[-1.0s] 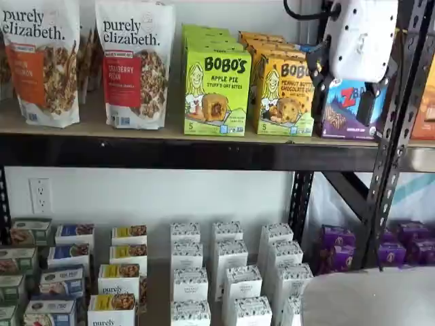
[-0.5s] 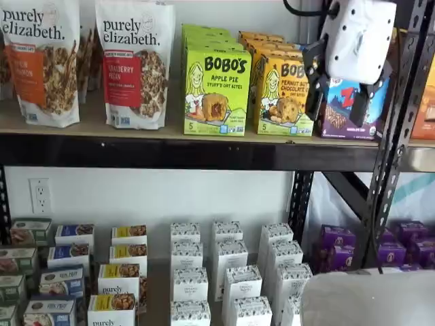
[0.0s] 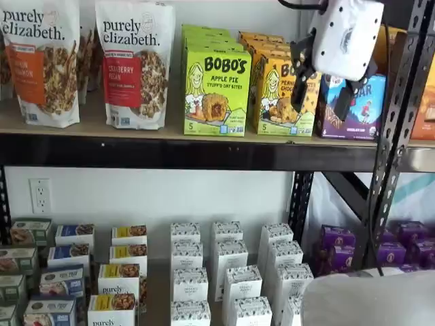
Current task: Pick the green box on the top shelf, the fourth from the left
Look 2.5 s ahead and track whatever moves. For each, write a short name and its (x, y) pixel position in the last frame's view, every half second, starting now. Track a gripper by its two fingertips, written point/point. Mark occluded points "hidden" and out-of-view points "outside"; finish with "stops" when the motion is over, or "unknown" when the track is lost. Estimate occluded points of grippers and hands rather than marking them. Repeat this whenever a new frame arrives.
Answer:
white gripper with black fingers: (297, 111)/(341, 120) (286, 98)/(328, 105) (265, 81)/(308, 88) (243, 74)/(287, 81) (226, 71)/(268, 78) (217, 68)/(258, 77)

